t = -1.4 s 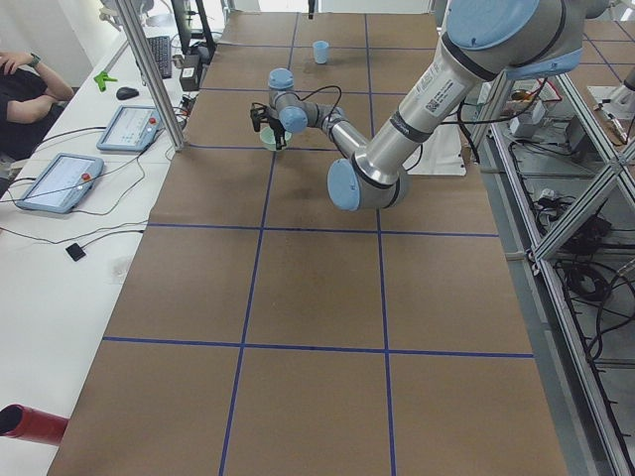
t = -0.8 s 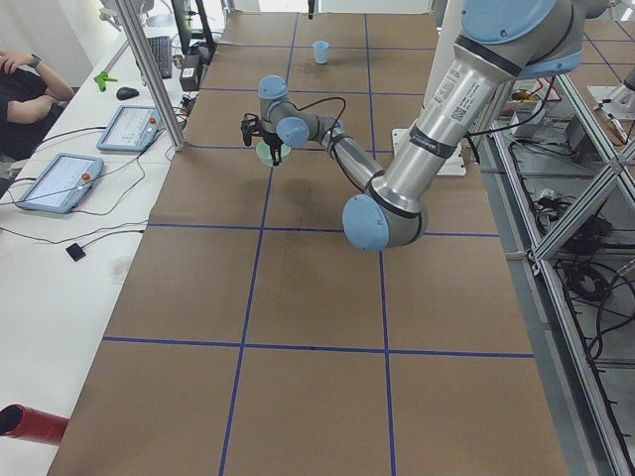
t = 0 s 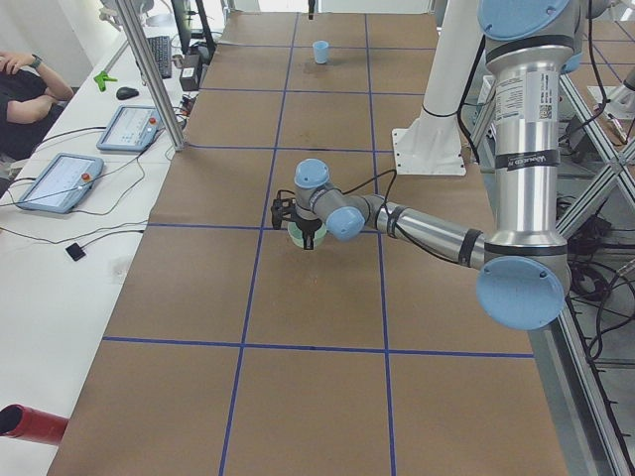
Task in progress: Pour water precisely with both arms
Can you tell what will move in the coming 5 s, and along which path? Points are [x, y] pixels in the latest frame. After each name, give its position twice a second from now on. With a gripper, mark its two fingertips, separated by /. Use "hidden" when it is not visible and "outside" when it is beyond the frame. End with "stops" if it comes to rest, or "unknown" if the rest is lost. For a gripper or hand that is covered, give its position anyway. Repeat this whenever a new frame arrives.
light green bowl: [307, 233] [318, 239] [323, 243] [328, 248] [328, 248] [328, 248] hidden hidden hidden hidden hidden
robot's left gripper: [307, 247]/[307, 246] [320, 252]/[320, 252] [327, 256]/[327, 254] [326, 260]/[326, 243] [295, 264]/[299, 240] [258, 300]/[269, 271] [262, 321]/[270, 288] [272, 336]/[279, 301] stops

